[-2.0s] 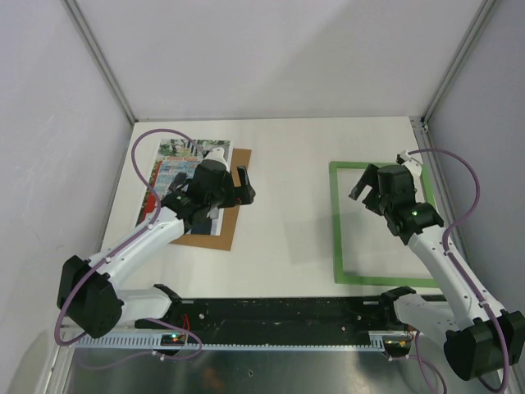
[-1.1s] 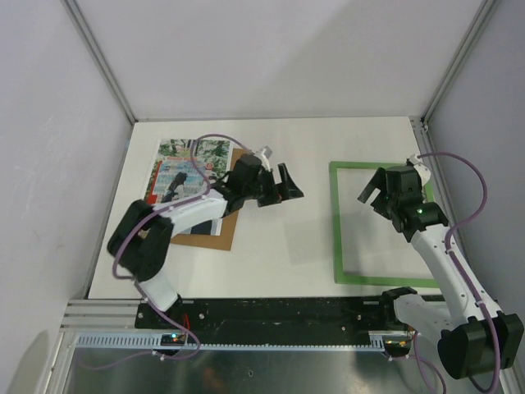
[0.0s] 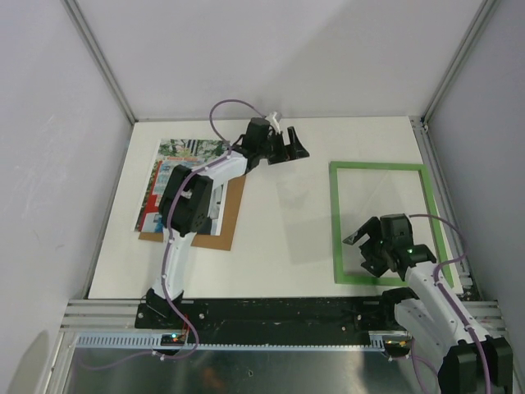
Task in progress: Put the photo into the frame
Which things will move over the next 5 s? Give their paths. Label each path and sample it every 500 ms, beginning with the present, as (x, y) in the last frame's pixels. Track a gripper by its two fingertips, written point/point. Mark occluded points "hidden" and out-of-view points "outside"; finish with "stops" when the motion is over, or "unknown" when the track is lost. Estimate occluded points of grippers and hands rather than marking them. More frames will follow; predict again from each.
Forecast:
clear plastic pane: (336, 212) (336, 212) (336, 209) (336, 203) (336, 195) (335, 190) (329, 182) (295, 149) (284, 161) (278, 165) (274, 163)
robot's left gripper: (290, 159)/(308, 155) (297, 157)/(314, 153) (296, 163)/(313, 160) (293, 170)/(311, 168) (291, 173)/(310, 171) (291, 174)/(310, 172) (287, 177)/(306, 174) (238, 123)/(255, 115) (236, 149)/(250, 141) (228, 158)/(239, 150) (227, 152)/(234, 144)
robot's right gripper: (345, 241)/(361, 263) (345, 235)/(357, 257) (346, 228)/(356, 248) (348, 214)/(356, 233) (352, 205)/(359, 223) (353, 201)/(357, 214) (356, 200)/(356, 200) (346, 160)/(346, 160) (327, 167)/(327, 167) (322, 165)/(322, 165) (315, 162)/(315, 162)

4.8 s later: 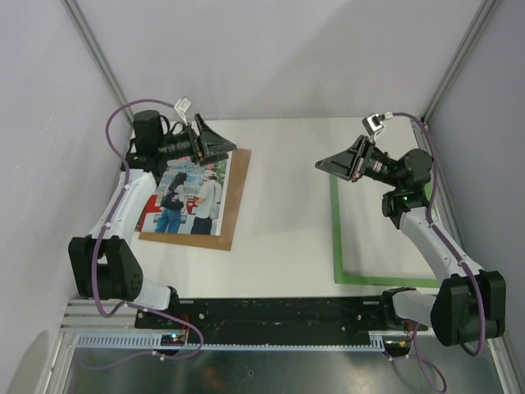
green wooden picture frame: (385, 222) (385, 222) (385, 222) (385, 222) (385, 222) (385, 222) (384, 223) (378, 217) (333, 165) (290, 161) (276, 166)
clear plastic pane: (275, 164) (273, 161) (271, 164) (269, 168) (266, 174) (254, 169) (237, 162) (218, 156) (195, 152) (190, 151) (190, 151)
robot's left gripper: (228, 155)/(235, 146) (227, 148)/(230, 142) (229, 157)/(230, 153) (229, 158)/(229, 158) (229, 159)/(229, 159) (220, 151)/(220, 151) (195, 137)/(195, 137) (184, 137)/(184, 137) (160, 135)/(160, 135) (156, 132)/(156, 132) (156, 132)/(156, 132)
robot's right gripper: (316, 163)/(316, 163) (317, 162)/(317, 162) (314, 165)/(314, 165) (312, 167)/(312, 167) (322, 169)/(329, 176) (333, 206)/(351, 214) (335, 231)/(346, 232) (331, 225)/(333, 225) (295, 164)/(299, 165) (276, 144)/(277, 146) (278, 136)/(277, 139)

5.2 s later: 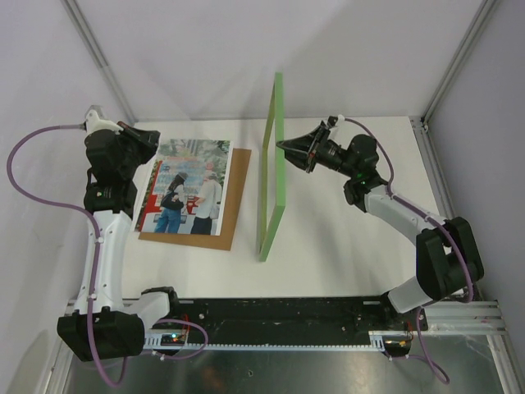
green wooden picture frame: (272, 167) (276, 172) (296, 182) (303, 209) (300, 216) (295, 210) (293, 199) (284, 199) stops
clear plastic pane: (190, 151) (190, 151) (190, 151) (193, 152) (198, 154) (203, 157) (214, 160) (218, 162) (225, 165) (247, 175) (267, 184)
robot's left gripper: (156, 132)/(156, 132) (156, 132)/(156, 132) (155, 132)/(155, 132) (161, 133)/(161, 133) (166, 136)/(166, 136) (171, 137)/(171, 137) (183, 141)/(183, 141) (187, 141)/(187, 141) (193, 145)/(193, 145) (217, 152)/(217, 152) (244, 158)/(244, 158)
robot's right gripper: (278, 144)/(277, 147) (283, 149)/(282, 156) (311, 165)/(315, 176) (332, 220)/(343, 229) (346, 229)/(361, 238) (348, 220)/(351, 220) (341, 200)/(344, 200) (329, 194)/(333, 193) (329, 199)/(344, 195) (348, 183)/(363, 187) (350, 195)/(358, 199)

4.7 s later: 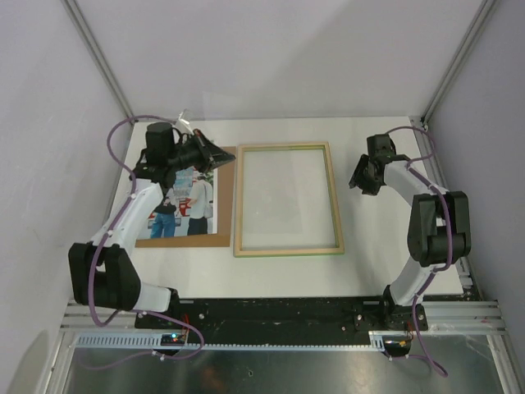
clear plastic pane: (260, 181) (273, 188) (279, 194) (281, 196) stops
robot's left gripper: (234, 157)/(234, 157) (249, 161)/(249, 161) (257, 166)/(257, 166) (259, 171)/(259, 171) (260, 173)/(260, 173) (261, 172)/(261, 172) stops
robot's right gripper: (352, 187)/(363, 192) (340, 200)/(348, 203) (333, 202)/(340, 206) (333, 203)/(340, 207) (333, 204)/(341, 207) (344, 205)/(352, 210) (342, 204)/(351, 209) (340, 202)/(348, 206) stops

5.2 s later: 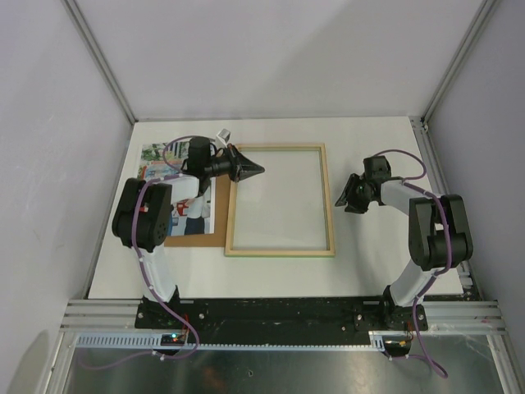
robot's left gripper: (264, 169)/(264, 169) (264, 169)/(264, 169) (265, 173)/(265, 173) (265, 174)/(265, 174) (264, 175)/(264, 175) (264, 177)/(264, 177) (264, 177)/(264, 177) (264, 178)/(264, 178) (262, 181)/(262, 181) stops

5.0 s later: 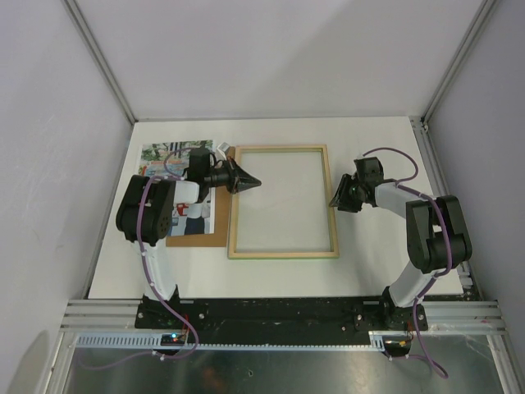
robot's right gripper: (331, 205)/(338, 208) (331, 205)/(338, 208) (332, 205)/(335, 206) (332, 205)/(334, 206) (332, 205)/(334, 206) (332, 204)/(336, 206) (340, 198)/(346, 201) (313, 195)/(325, 198) (254, 201)/(276, 196) (243, 207)/(265, 200) (245, 207)/(266, 200)

